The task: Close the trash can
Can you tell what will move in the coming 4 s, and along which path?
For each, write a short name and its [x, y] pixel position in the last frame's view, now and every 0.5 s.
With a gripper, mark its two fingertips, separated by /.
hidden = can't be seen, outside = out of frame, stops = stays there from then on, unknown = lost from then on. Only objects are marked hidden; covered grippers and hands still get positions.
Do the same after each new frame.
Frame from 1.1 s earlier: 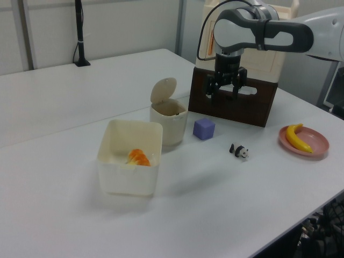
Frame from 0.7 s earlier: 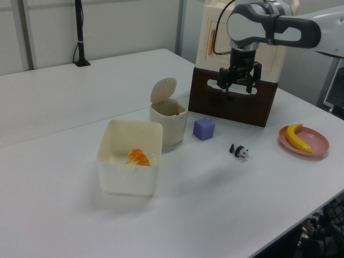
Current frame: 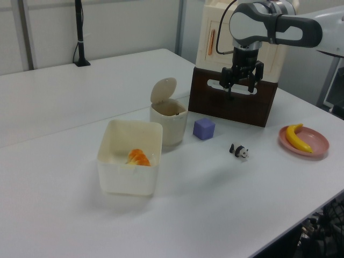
cream trash can lid: [163, 90] [163, 90] [163, 90] [163, 90] [164, 91] [168, 104] [169, 107] stops
gripper: [250, 92]/[228, 97] [239, 95]/[225, 97] [206, 81]/[206, 81] [173, 66]/[173, 66] [161, 79]/[161, 79] [171, 100]/[171, 100] [172, 107]/[172, 107] [198, 89]/[191, 90] [243, 87]/[221, 89]

